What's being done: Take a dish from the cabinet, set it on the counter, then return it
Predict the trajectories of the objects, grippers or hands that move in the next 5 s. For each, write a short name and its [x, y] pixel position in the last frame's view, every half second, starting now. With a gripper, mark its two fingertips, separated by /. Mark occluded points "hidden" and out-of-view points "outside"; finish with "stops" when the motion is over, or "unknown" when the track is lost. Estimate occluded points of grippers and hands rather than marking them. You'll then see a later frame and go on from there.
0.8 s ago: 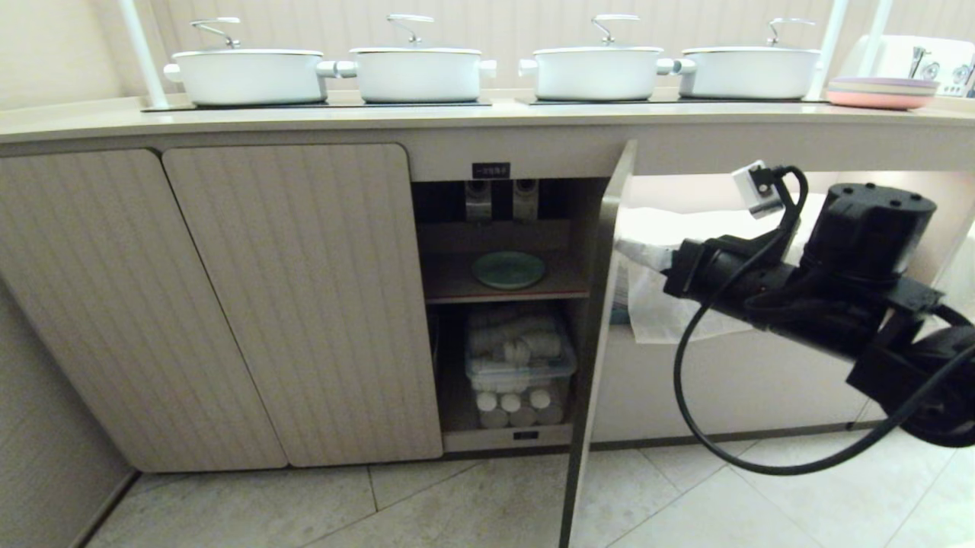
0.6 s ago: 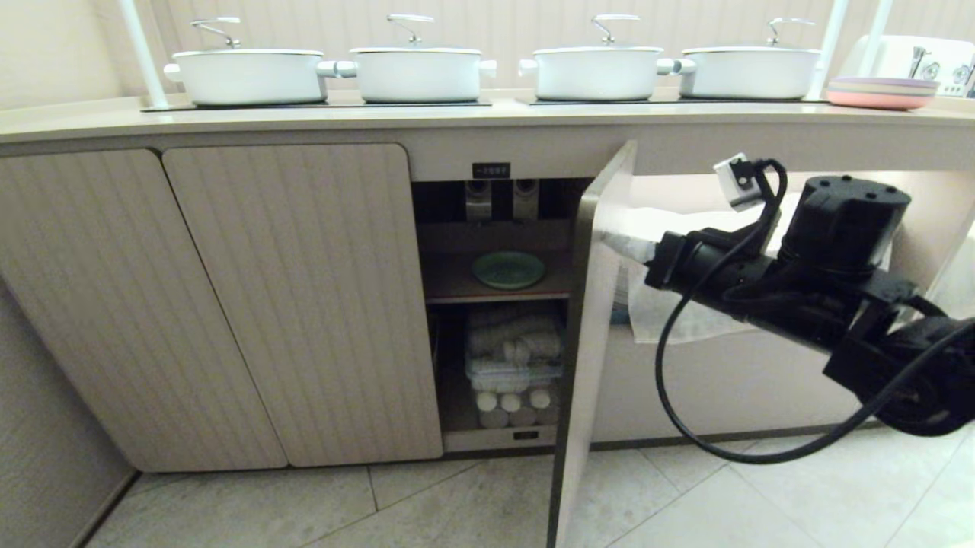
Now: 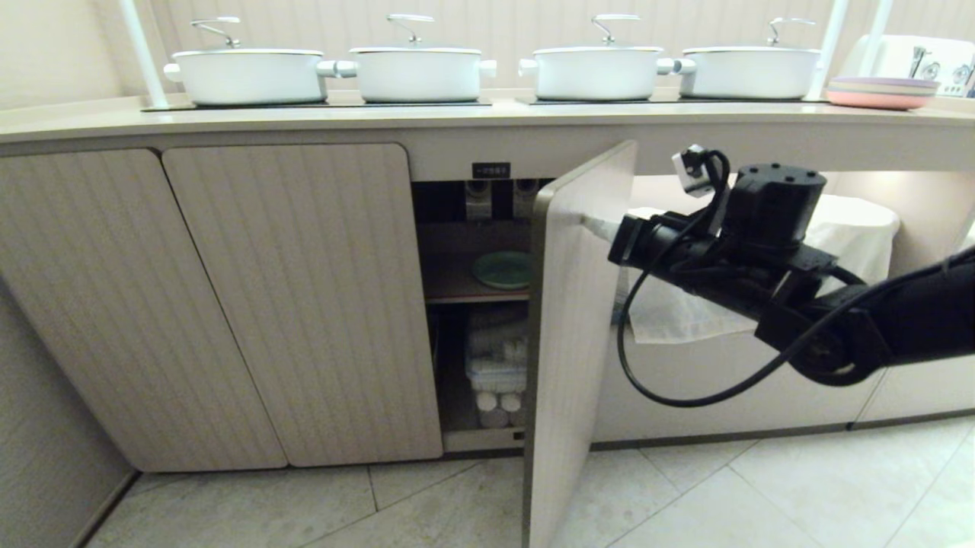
beige ribbed cabinet door: [573, 347] [555, 340] [541, 333] [532, 325] [525, 319] [521, 313] [519, 308] [519, 304] [519, 300] stops
robot's right gripper: [588, 223]/[590, 223] [562, 213]/[564, 213] [558, 213]/[560, 213] [598, 230]/[600, 231] [672, 250]/[675, 250] [762, 310]/[765, 310] [857, 431]/[860, 431] [925, 520]/[929, 520] outside outside outside

